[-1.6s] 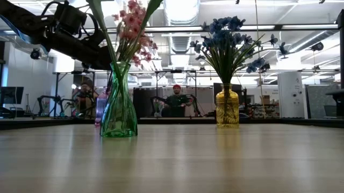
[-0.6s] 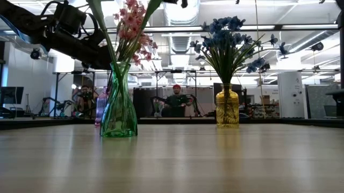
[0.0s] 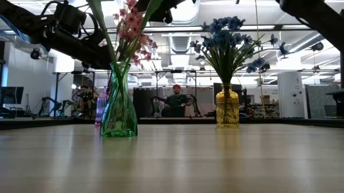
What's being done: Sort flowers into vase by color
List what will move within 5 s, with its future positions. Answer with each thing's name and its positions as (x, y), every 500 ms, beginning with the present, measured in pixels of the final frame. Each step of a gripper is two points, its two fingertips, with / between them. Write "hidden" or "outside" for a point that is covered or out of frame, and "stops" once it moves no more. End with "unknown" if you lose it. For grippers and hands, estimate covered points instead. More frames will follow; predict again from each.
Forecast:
robot's left gripper: (119, 69)/(121, 69) (119, 69)/(121, 69) (119, 69)/(121, 69) (119, 69)/(121, 69) (118, 67)/(121, 68) (115, 66)/(120, 67) (109, 59)/(114, 58) (107, 53)/(112, 51) (107, 50)/(111, 47) (109, 47)/(111, 43) (108, 44)/(113, 42)
robot's right gripper: (134, 10)/(144, 18) (128, 13)/(139, 21) (122, 15)/(131, 21) (124, 15)/(128, 18) (126, 17)/(126, 17) (126, 18)/(126, 18) (124, 18)/(125, 18) (124, 21)/(124, 21) (122, 21)/(123, 21) (120, 23)/(124, 25) (121, 20)/(125, 23)

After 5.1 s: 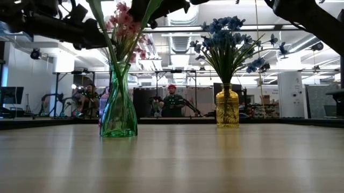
robot's left gripper: (110, 45)/(114, 44) (109, 39)/(114, 38) (113, 36)/(118, 36) (116, 40)/(121, 40) (119, 41)/(121, 40) (119, 43)/(119, 43) (118, 50)/(118, 50) (114, 56)/(114, 56) (115, 58)/(115, 58) (113, 62)/(113, 62) (113, 61)/(114, 61)

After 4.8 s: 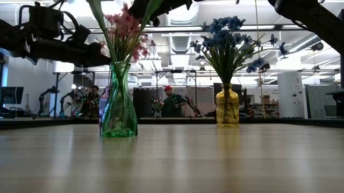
robot's left gripper: (113, 62)/(114, 62) (112, 60)/(114, 59) (108, 54)/(111, 53) (99, 37)/(103, 36) (96, 34)/(97, 32) (91, 24)/(89, 20) (87, 22)/(83, 17) (85, 21)/(81, 16) (81, 17)/(78, 12) (84, 26)/(81, 22) (86, 42)/(83, 38)
robot's right gripper: (124, 16)/(128, 20) (125, 16)/(130, 19) (128, 12)/(132, 16) (129, 7)/(134, 11) outside outside outside outside outside outside outside/(270, 6)

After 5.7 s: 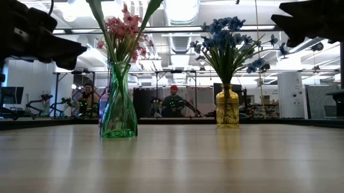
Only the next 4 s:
robot's left gripper: (84, 50)/(79, 48) (89, 62)/(87, 59) (90, 65)/(87, 62) stops
robot's right gripper: (274, 16)/(266, 25) (290, 22)/(275, 28) (279, 43)/(269, 43) stops

